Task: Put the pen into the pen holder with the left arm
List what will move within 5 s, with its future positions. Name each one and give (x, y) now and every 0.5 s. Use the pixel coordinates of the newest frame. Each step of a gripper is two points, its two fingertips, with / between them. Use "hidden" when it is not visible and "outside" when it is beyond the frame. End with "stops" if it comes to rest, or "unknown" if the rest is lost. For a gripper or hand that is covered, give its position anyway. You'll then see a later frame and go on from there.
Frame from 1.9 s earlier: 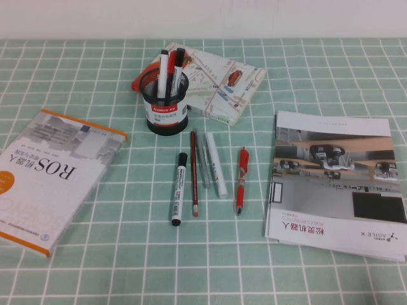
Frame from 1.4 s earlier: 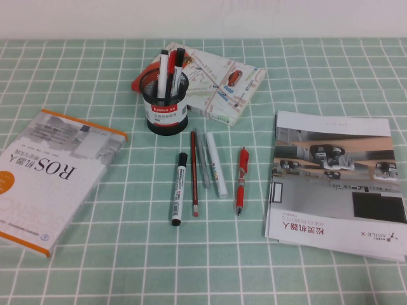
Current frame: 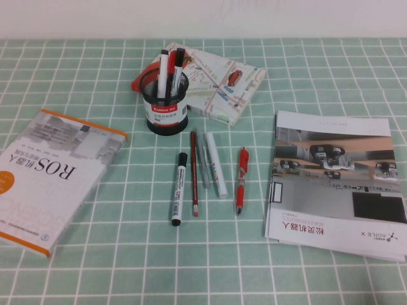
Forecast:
white marker with black cap: (179, 189) (179, 189) (179, 189) (179, 189) (179, 189) (179, 189) (175, 189) (173, 172) (186, 71) (158, 49) (146, 40)
red and black pencil: (194, 173) (194, 173) (194, 173) (194, 173) (194, 173) (194, 173) (200, 174) (203, 173) stops
robot's left gripper: outside (5, 203)/(5, 203) (91, 167)/(91, 167) (178, 178)/(178, 178) (171, 180)/(188, 184) (171, 190)/(188, 195) (173, 194)/(180, 196) (174, 176)/(180, 178) (180, 94)/(186, 96) (144, 28)/(151, 28) (151, 46)/(157, 46)

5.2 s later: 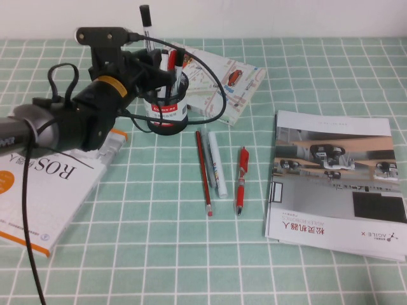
white marker with black cap: (150, 44) (154, 60) (151, 88) (151, 92) stops
robot's left gripper: (153, 53)/(158, 54) (154, 68)/(159, 69) (145, 72)/(162, 75) (109, 19)/(110, 19) (42, 116)/(42, 116) (2, 163)/(2, 163) outside outside outside stops

